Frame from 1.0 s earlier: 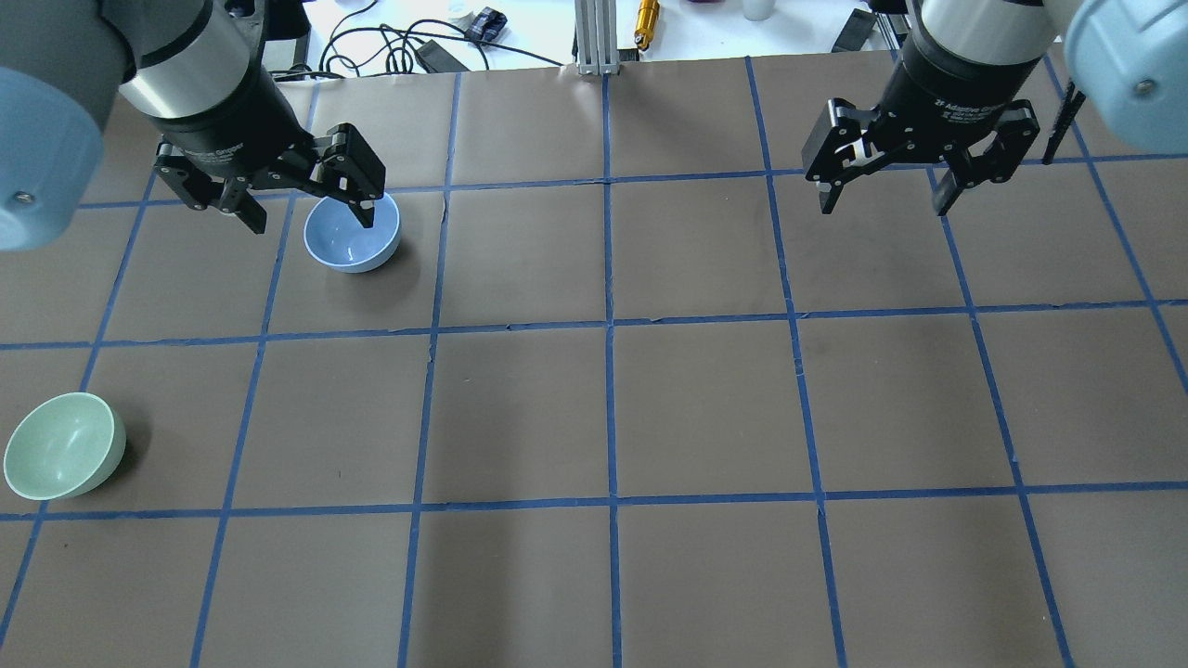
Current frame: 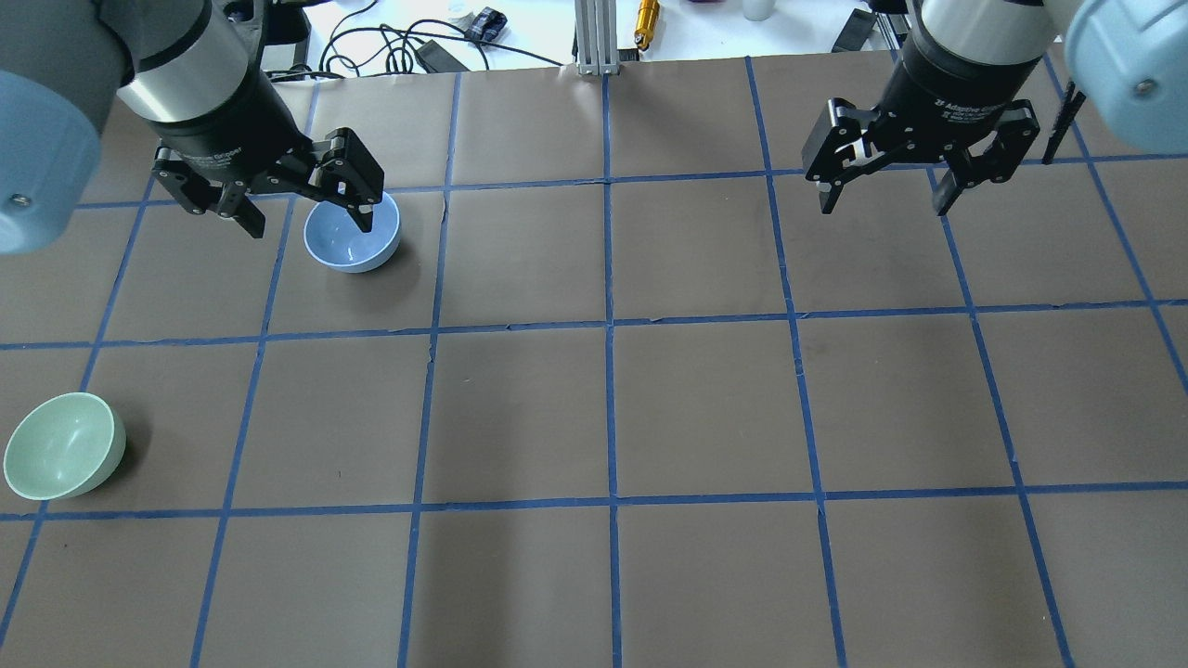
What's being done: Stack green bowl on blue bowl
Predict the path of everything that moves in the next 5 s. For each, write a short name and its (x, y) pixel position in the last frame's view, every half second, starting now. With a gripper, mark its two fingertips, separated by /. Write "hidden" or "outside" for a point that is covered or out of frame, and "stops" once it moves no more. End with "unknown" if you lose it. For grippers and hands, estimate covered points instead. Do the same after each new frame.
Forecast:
green bowl: (65, 447) (65, 447) (65, 447) (65, 447) (65, 447) (65, 447) (65, 447) (68, 449) (86, 385) (128, 301) (248, 232)
robot's left gripper: (269, 231)/(367, 226) (252, 232)/(349, 230) (126, 259)/(218, 252) (3, 329)/(84, 320) outside/(28, 377) outside/(32, 419) outside/(44, 447) (27, 448)/(30, 449) (33, 407)/(36, 407) (104, 284)/(106, 284) (233, 228)/(236, 228)

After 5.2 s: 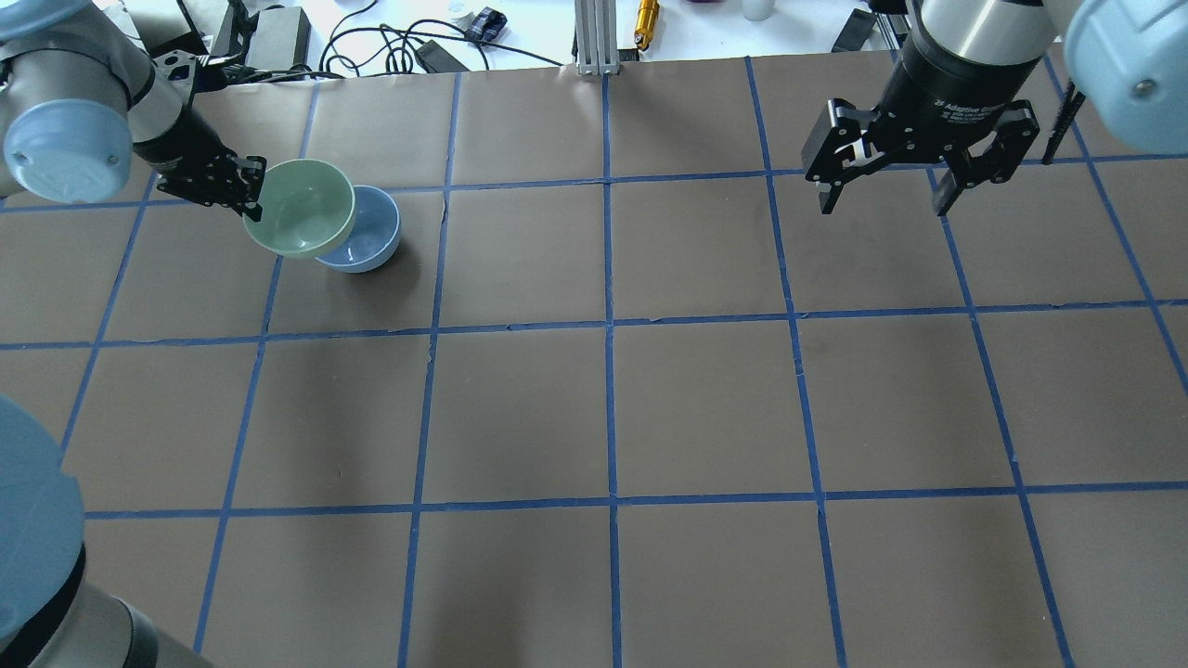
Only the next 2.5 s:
green bowl: (301, 208) (325, 193) (333, 200) (345, 221) stops
robot's left gripper: (257, 215)/(260, 215) (282, 200)/(285, 199) (291, 209)/(294, 209) (291, 216)/(302, 215) (274, 193)/(333, 188) (272, 181)/(349, 179)

